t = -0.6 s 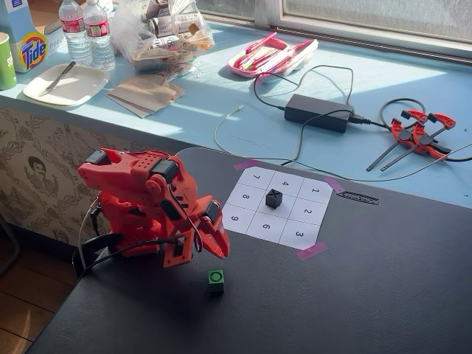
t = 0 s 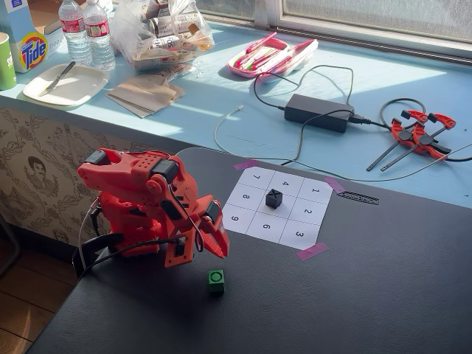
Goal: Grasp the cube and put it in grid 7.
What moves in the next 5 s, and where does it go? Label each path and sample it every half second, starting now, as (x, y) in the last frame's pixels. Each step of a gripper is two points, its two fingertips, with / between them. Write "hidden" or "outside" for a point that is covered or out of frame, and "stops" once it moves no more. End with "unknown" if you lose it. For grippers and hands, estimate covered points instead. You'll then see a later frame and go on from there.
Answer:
green cube with circle mark: (215, 280) (215, 280) (215, 280) (215, 280) (215, 280) (215, 280) (215, 280) hidden hidden (230, 257) (251, 177)
red robot gripper: (223, 257)/(227, 256) (222, 258)/(227, 256) (222, 258)/(226, 257) (217, 265)/(230, 262) (212, 272)/(233, 268) (210, 277)/(236, 272) (209, 273)/(234, 267) (208, 275)/(229, 268) (209, 282)/(225, 278) (222, 266)/(235, 260) (246, 183)/(254, 173)

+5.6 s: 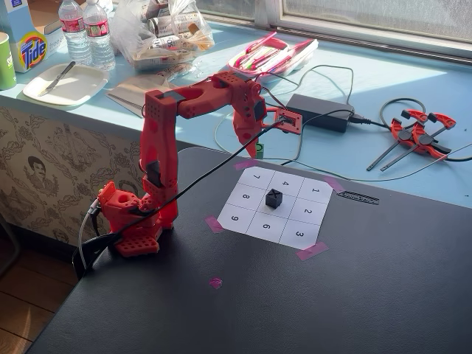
green cube with circle mark: (257, 150) (258, 164) (258, 173) (254, 176) stops
red robot gripper: (254, 159)/(257, 147) (255, 173)/(258, 160) (255, 181)/(258, 168) (252, 175)/(257, 159) (263, 169)/(267, 159) (253, 202)/(259, 198) (237, 242)/(240, 240) (238, 255)/(241, 253) stops

